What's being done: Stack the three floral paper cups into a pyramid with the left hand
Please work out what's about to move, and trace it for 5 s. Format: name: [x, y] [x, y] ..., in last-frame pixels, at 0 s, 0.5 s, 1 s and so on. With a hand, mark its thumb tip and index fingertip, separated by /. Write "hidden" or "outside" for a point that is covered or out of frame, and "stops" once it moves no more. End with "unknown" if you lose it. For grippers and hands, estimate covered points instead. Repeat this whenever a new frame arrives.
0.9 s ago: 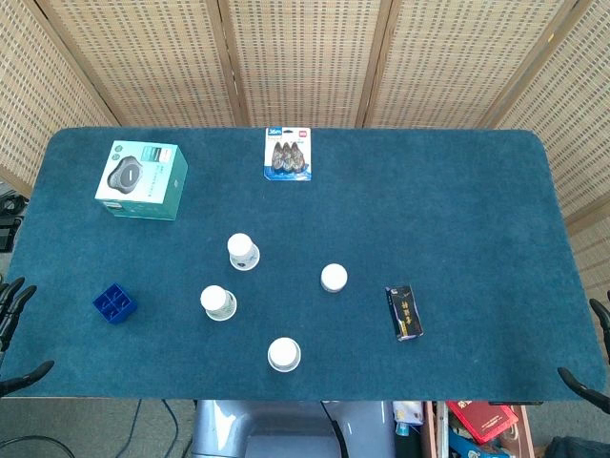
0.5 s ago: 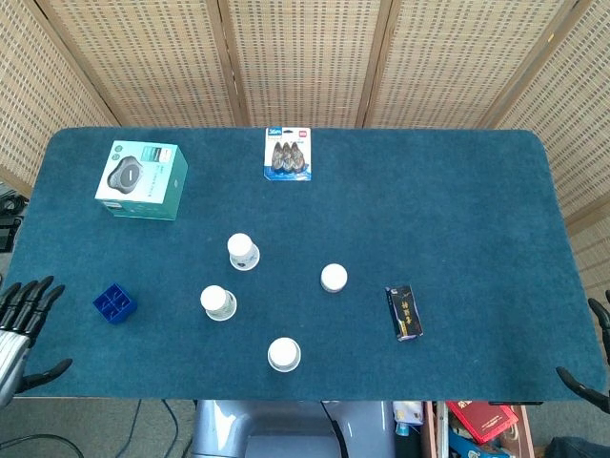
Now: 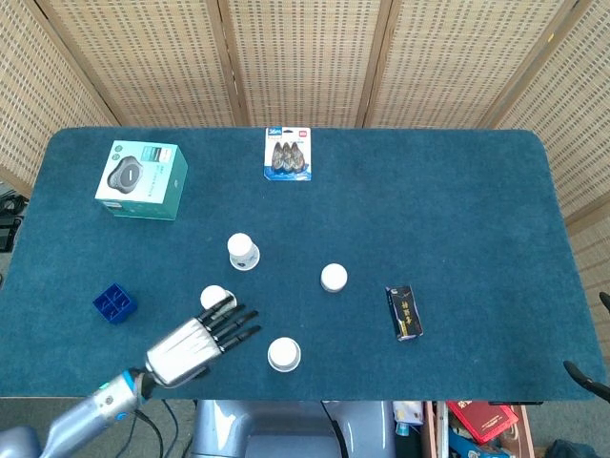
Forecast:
floral paper cup: [284, 354] [284, 354] [278, 350] [265, 324] [256, 309] [253, 302] stops
left robot hand: [211, 369]/[260, 328] [267, 363]/[315, 331] [263, 359]/[296, 335] [250, 335]/[278, 304] [241, 319]/[264, 288] [238, 314]/[267, 271] [246, 316]/[280, 258] [234, 266]/[254, 199] [234, 266]/[248, 218] [241, 264]/[247, 232] [235, 263]/[242, 232]

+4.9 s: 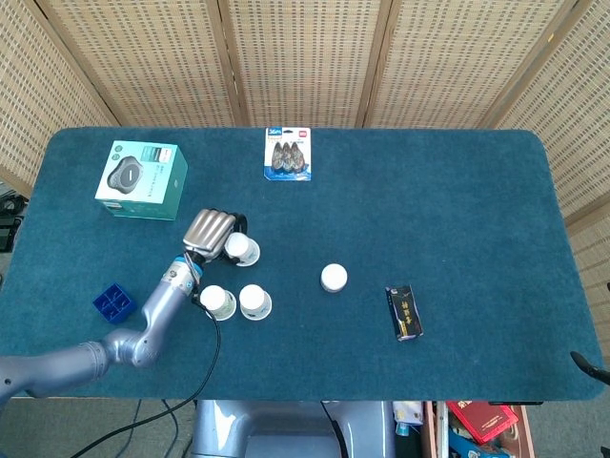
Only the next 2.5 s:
floral paper cup: [242, 249] [230, 257] [228, 279] [227, 295] stops
left robot hand: [238, 260]/[245, 231] [222, 273]/[232, 238] [220, 294]/[232, 260] [221, 308]/[234, 275] [218, 307]/[244, 254] [181, 293]/[196, 221]

